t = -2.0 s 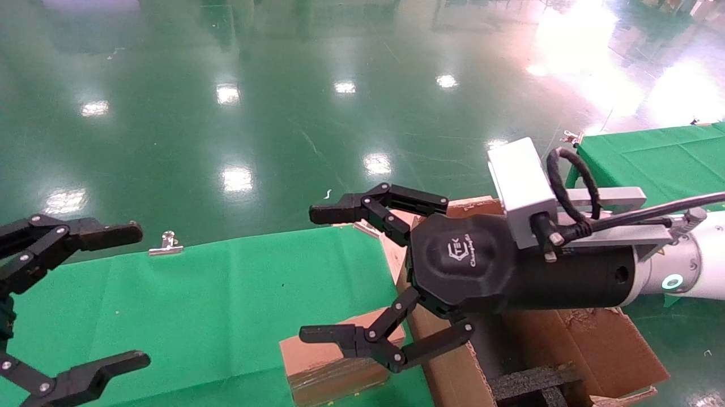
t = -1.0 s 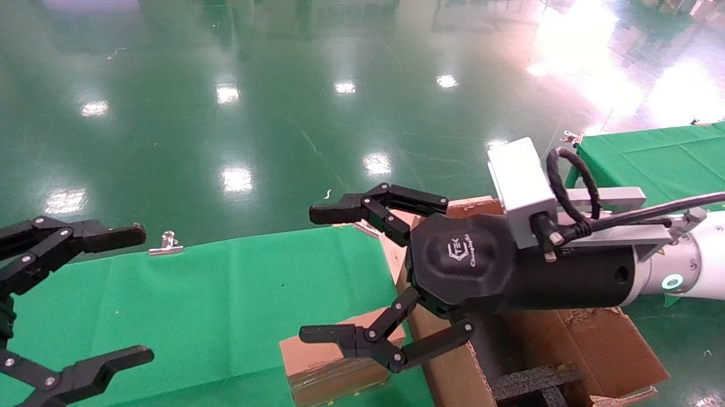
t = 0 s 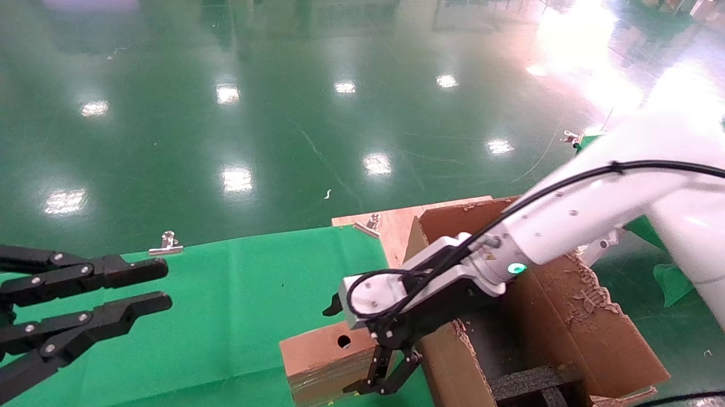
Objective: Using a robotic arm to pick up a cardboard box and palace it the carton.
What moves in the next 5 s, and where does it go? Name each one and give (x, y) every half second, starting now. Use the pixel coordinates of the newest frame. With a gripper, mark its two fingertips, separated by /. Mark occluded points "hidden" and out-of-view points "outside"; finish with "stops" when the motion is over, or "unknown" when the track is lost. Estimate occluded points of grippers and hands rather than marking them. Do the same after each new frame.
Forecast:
small brown cardboard box: (342, 358) (342, 358) (342, 358) (342, 358) (340, 343) (340, 238) (386, 179) (461, 190) (536, 201) (557, 226) (578, 250)
robot's left gripper: (111, 312)/(107, 273) (113, 296)/(112, 287) (112, 296)/(111, 286) (111, 312)/(107, 272) (99, 341)/(92, 254) (88, 356)/(81, 246) stops
robot's right gripper: (342, 378)/(326, 317) (363, 367)/(339, 316) (369, 364)/(343, 316) (363, 361)/(342, 323) (354, 350)/(344, 330) (347, 257)/(342, 247) (367, 150)/(362, 138) (440, 147)/(437, 136) (542, 190)/(540, 179) (593, 227)/(591, 217) (590, 241)/(591, 232)

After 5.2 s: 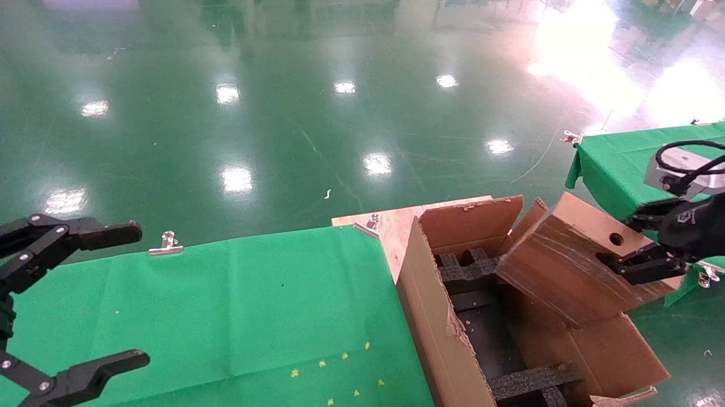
small brown cardboard box: (587, 260) (588, 268) (590, 275) (591, 283) (577, 294) (561, 301) (554, 306) (549, 310) (544, 315) stops
robot's right gripper: (597, 248)/(600, 240) (607, 245)/(613, 242) (605, 246)/(611, 244) (600, 264)/(607, 262) (584, 276)/(590, 274) (567, 286)/(572, 284) (559, 293)/(565, 291) (551, 300)/(557, 298) (543, 308)/(548, 306) (536, 315)/(541, 313) (535, 314)/(543, 310)

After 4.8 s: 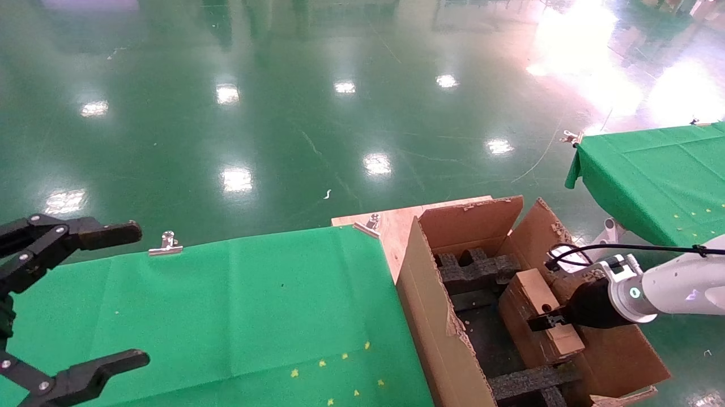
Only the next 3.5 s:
small brown cardboard box: (540, 320) (542, 318) (527, 333) stops
robot's right gripper: (535, 315)/(541, 313) (534, 307)/(547, 301) (522, 269)/(548, 258) (480, 203)/(509, 188) (458, 194)/(483, 177) (413, 207)/(435, 184) (358, 231)/(375, 194) (323, 260)/(335, 203)

